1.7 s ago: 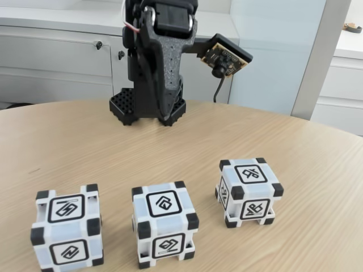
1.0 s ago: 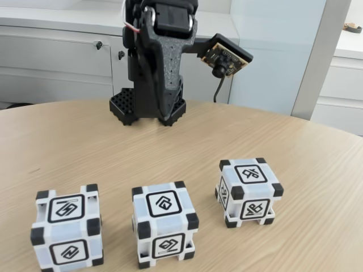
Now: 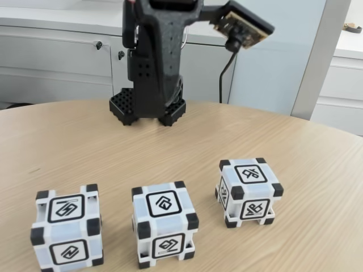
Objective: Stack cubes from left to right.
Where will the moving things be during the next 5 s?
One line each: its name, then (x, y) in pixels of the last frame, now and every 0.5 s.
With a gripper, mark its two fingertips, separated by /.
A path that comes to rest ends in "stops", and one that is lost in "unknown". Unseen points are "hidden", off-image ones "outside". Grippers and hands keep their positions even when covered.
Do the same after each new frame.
white cube with black corners: (249, 192) (249, 192) (249, 192) (249, 191) (248, 188) (264, 172) (259, 126) (171, 94) (61, 110) (61, 141) (55, 135)
black robot gripper: (168, 106)/(165, 103) (189, 140)/(186, 135) (236, 164)/(220, 145) (271, 184)/(245, 152) (263, 207)/(242, 175) (280, 199)/(252, 171) (280, 138)/(242, 123) (181, 106)/(165, 99) (55, 131)/(75, 116) (49, 162)/(75, 139) (39, 157)/(71, 135)

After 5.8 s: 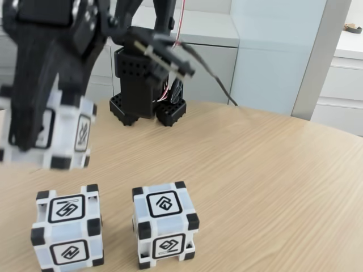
white cube with black corners: (44, 125) (41, 164) (41, 168) (41, 186) (41, 189) stops
white cube with black corners: (164, 224) (164, 224) (164, 224) (164, 224) (164, 224) (163, 218) (150, 195) (105, 134) (60, 74) (35, 38) (41, 39)
black robot gripper: (23, 150)/(64, 128) (23, 189)/(65, 159) (27, 192)/(64, 158) (85, 199)/(97, 162) (143, 224)/(137, 175) (176, 241)/(161, 189) (160, 224)/(152, 188) (109, 148)/(114, 131) (58, 73)/(76, 75) (29, 32)/(55, 43) (34, 42)/(59, 47)

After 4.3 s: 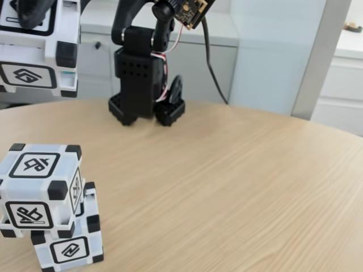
white cube with black corners: (33, 37) (39, 39) (44, 40) (35, 57) (24, 90) (21, 96) (34, 101) (48, 106) (41, 105) (33, 103) (37, 109)
black robot gripper: (27, 28)/(54, 41) (32, 38)/(58, 45) (37, 48)/(61, 50) (20, 67)/(53, 65) (1, 110)/(44, 97) (0, 117)/(41, 102) (19, 122)/(52, 107) (43, 126)/(67, 111) (35, 124)/(61, 109) (22, 123)/(53, 108) (29, 130)/(57, 113)

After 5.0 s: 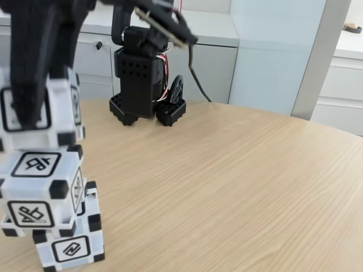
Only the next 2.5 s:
white cube with black corners: (37, 109) (35, 113) (35, 123) (38, 134) stops
black robot gripper: (29, 130)/(57, 113) (30, 134)/(56, 116) (26, 138)/(54, 119) (33, 101)/(61, 72) (83, 59)/(97, 27) (161, 106)/(158, 96)

